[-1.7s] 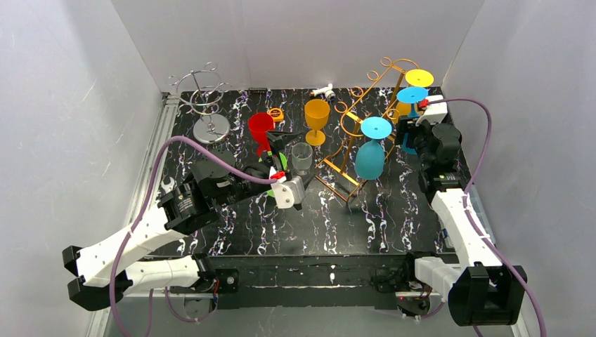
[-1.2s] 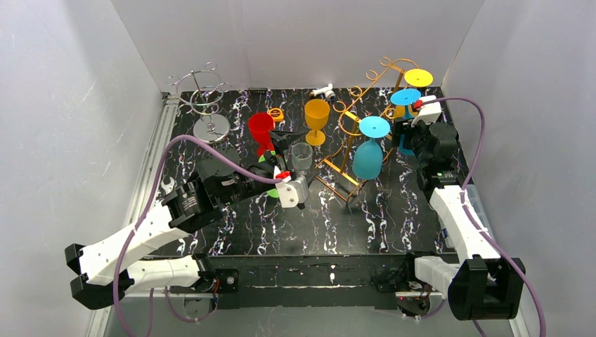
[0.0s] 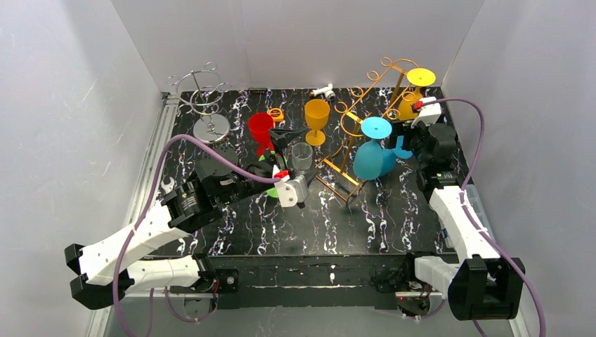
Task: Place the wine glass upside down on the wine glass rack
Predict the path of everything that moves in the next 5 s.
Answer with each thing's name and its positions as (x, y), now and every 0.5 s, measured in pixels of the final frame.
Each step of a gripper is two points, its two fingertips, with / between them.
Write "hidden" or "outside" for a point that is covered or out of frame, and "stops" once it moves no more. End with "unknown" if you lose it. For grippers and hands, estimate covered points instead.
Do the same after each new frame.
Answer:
blue wine glass: (391, 156) (403, 191) (410, 210) (409, 212) (410, 217) (413, 222) stops
robot's left gripper: (309, 132)/(318, 169) (309, 132)/(318, 169) (309, 134)/(317, 171) (309, 135)/(317, 172) (309, 135)/(317, 172) (308, 135)/(316, 172) (305, 136)/(313, 174) (301, 137)/(310, 175) stops
robot's right gripper: (391, 127)/(420, 124) (398, 130)/(426, 130) (407, 171)/(430, 183) (400, 185)/(421, 196) (399, 186)/(415, 193) (406, 191)/(406, 191) (402, 193)/(420, 202) (393, 196)/(408, 201) (397, 202)/(407, 207) (389, 223)/(393, 224) (382, 194)/(411, 207)

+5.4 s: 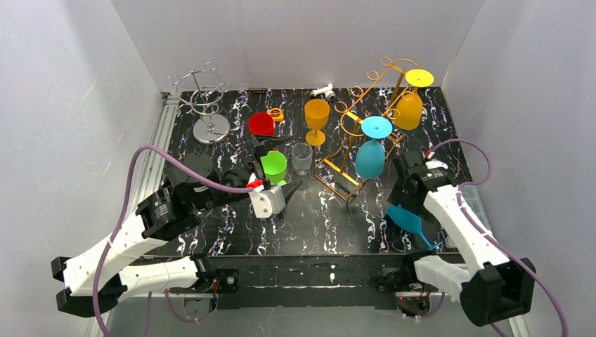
blue wine glass: (411, 224) (391, 224) (370, 220) (349, 215) (328, 211) (294, 225) (284, 238) (274, 248) (277, 207) (283, 152) (253, 101)
robot's left gripper: (295, 140)/(304, 179) (293, 140)/(302, 179) (297, 140)/(305, 179) (293, 140)/(302, 179) (288, 142)/(297, 181) (287, 165)/(288, 198) (269, 162)/(264, 193) (265, 209)/(255, 218) (260, 236)/(258, 236) (272, 215)/(272, 215) (257, 113)/(257, 113)
robot's right gripper: (400, 205)/(427, 219) (377, 213)/(401, 227) (362, 222)/(388, 232) (360, 242)/(372, 244) (356, 241)/(357, 241) (319, 242)/(320, 242) (308, 257)/(308, 256) (301, 269)/(301, 268) (295, 272)/(295, 271) (274, 224)/(289, 192) (293, 136)/(320, 114)

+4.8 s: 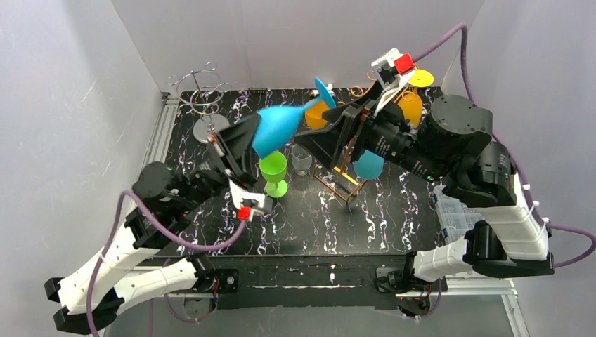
blue wine glass: (286, 122) (214, 77) (203, 86) (214, 100) (217, 104) (218, 106) (249, 103) (351, 111) (408, 147) (388, 136) (400, 132)
robot's left gripper: (261, 117)/(261, 117) (181, 81)/(181, 81) (176, 92)/(176, 92) (189, 105)/(189, 105) (173, 107)/(173, 107) (190, 112)/(190, 112) (187, 100)/(231, 126) (214, 112)/(247, 146) (234, 120)/(262, 154) (244, 118)/(270, 152) (247, 116)/(272, 151)
robot's right gripper: (295, 137)/(321, 115) (233, 145)/(252, 117) (214, 154)/(215, 113) (194, 146)/(192, 109) (182, 146)/(178, 110) (181, 144)/(174, 105) (201, 134)/(206, 107) (382, 139)/(411, 135) (381, 153)/(415, 150) (387, 127)/(423, 127) (430, 114)/(459, 123)

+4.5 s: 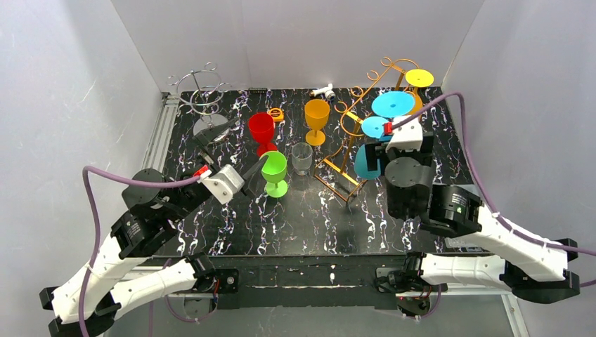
blue wine glass: (387, 135) (401, 132) (414, 128) (426, 125) (418, 127) (415, 120) (410, 117) (406, 116) (403, 116) stops
robot's left gripper: (243, 119)/(269, 153) (247, 117)/(272, 152) (249, 121)/(273, 156) (263, 128)/(283, 162) stops
robot's right gripper: (379, 141)/(414, 139) (422, 101)/(453, 108) (417, 135)/(443, 141) (405, 135)/(431, 132) (400, 135)/(424, 130) (395, 132)/(418, 127) (393, 128)/(415, 122) (389, 128)/(411, 122) (386, 129)/(408, 122) stops

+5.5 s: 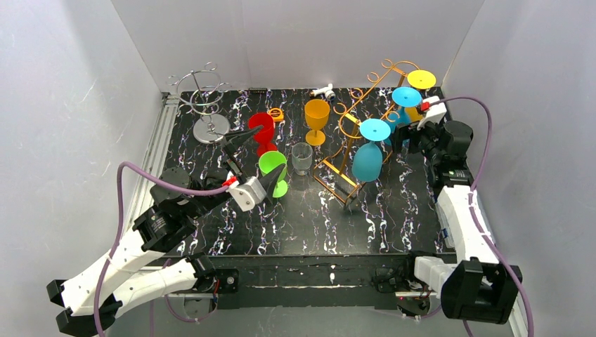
teal-blue wine glass: (370, 153) (370, 152) (371, 152) (371, 152) (371, 152) (371, 152) (373, 152) (376, 151) (382, 151) (387, 150) (392, 149)
yellow-orange wine glass: (414, 102) (414, 102) (414, 102) (414, 102) (414, 102) (414, 102) (415, 101) (415, 99) (412, 97) (404, 93) (396, 91)
robot's left gripper: (265, 128)/(285, 162) (264, 133)/(283, 167) (263, 133)/(282, 168) (322, 139)/(323, 148) (337, 126)/(337, 131) (343, 127)/(343, 131) (346, 129)/(346, 129) (348, 129)/(348, 129) (355, 134)/(355, 134) (360, 133)/(360, 133) (364, 129)/(365, 133)
robot's right gripper: (390, 133)/(417, 125) (400, 139)/(429, 136) (421, 108)/(453, 116) (422, 88)/(441, 96) (418, 65)/(429, 71) (394, 61)/(401, 64) (388, 64)/(396, 67) (384, 69)/(391, 71) (377, 69)/(384, 71) (373, 69)/(378, 70) (369, 70)/(373, 71)

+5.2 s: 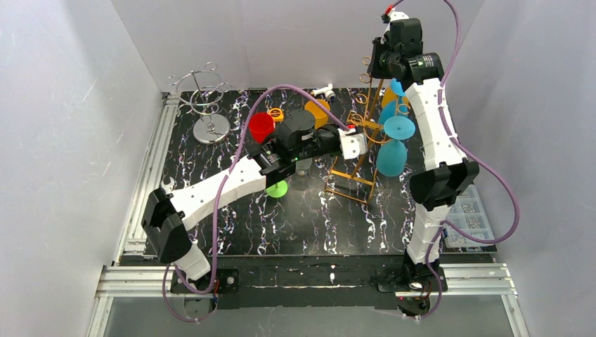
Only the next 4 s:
blue wine glass: (392, 109) (386, 109) (382, 108) (379, 108) (379, 110) (382, 108) stops
yellow-orange wine glass: (394, 90) (387, 89) (382, 88) stops
robot's left gripper: (364, 129)/(365, 133) (361, 127)/(363, 137) (358, 123)/(361, 145) (351, 120)/(355, 147) (323, 117)/(333, 151) (280, 119)/(297, 154) (281, 125)/(297, 159) stops
robot's right gripper: (369, 70)/(373, 71) (356, 71)/(378, 71) (347, 73)/(370, 72) (341, 72)/(366, 71) (339, 70)/(370, 69) (326, 111)/(353, 107) (336, 112)/(365, 108) (355, 111)/(373, 108) (354, 112)/(361, 110)

